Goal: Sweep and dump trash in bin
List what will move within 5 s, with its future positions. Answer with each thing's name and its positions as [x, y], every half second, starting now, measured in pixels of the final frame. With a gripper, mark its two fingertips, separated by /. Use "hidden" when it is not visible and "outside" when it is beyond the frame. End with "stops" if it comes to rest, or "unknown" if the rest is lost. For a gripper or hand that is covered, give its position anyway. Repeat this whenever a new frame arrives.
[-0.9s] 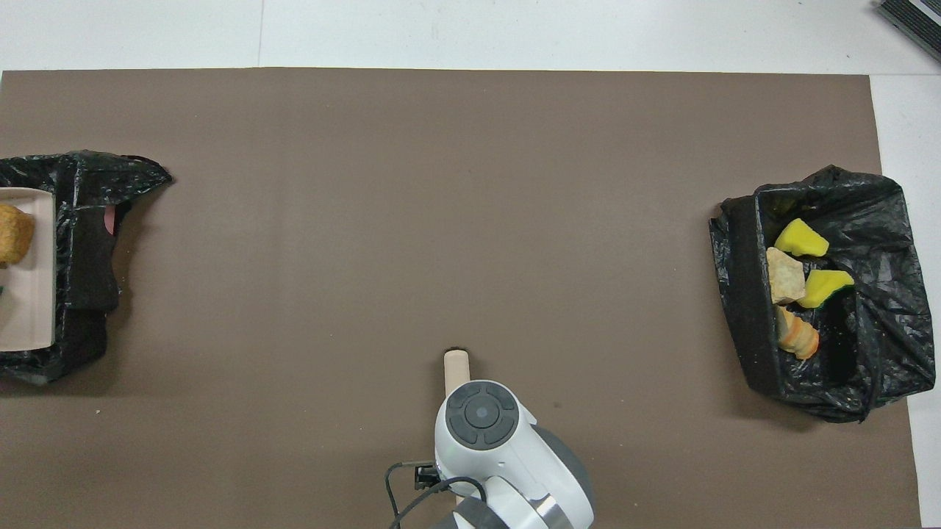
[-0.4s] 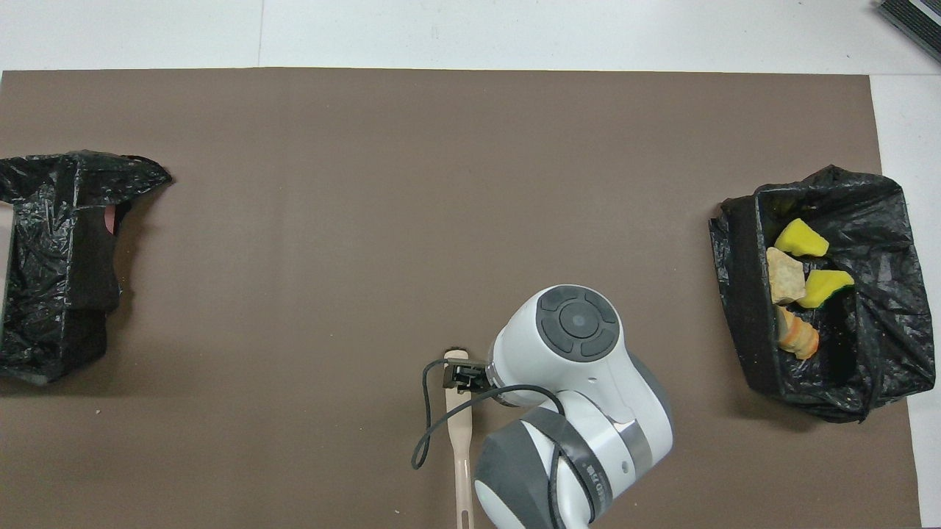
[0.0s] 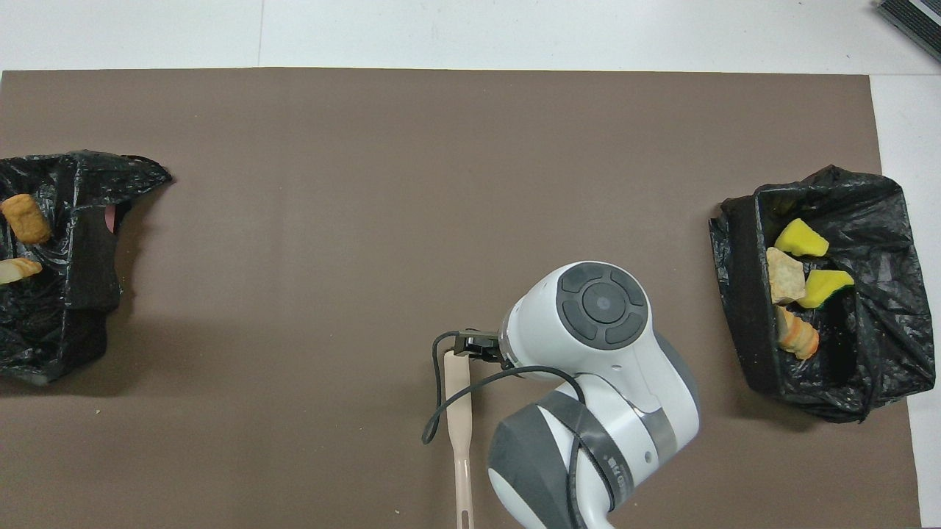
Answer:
beige dustpan: hidden hidden [3, 256] [52, 218] [175, 202] [320, 198] [406, 203] [434, 209] stops
round brown bread roll: [25, 219] [50, 204] [50, 204] hidden hidden [50, 204] [50, 204] [50, 204] [50, 204] [50, 204] hidden
orange striped croissant: [16, 270] [43, 300] [43, 300] [43, 300] [43, 300] [43, 300] [43, 300] [43, 300] [43, 300] hidden [43, 300]
robot's left gripper: outside outside outside outside [124, 288]/[101, 279] [320, 286]/[298, 283] [423, 282]/[404, 283] [447, 276]/[426, 278] [420, 249]/[364, 259] [320, 208]/[262, 222] [191, 215]/[125, 218]
robot's right gripper: [535, 361]/[475, 353] [568, 316]/[506, 304] [728, 259]/[655, 239] [845, 266]/[759, 244] [863, 264]/[775, 247] [867, 262]/[780, 245] [870, 260]/[783, 245] [879, 260]/[792, 244] stops

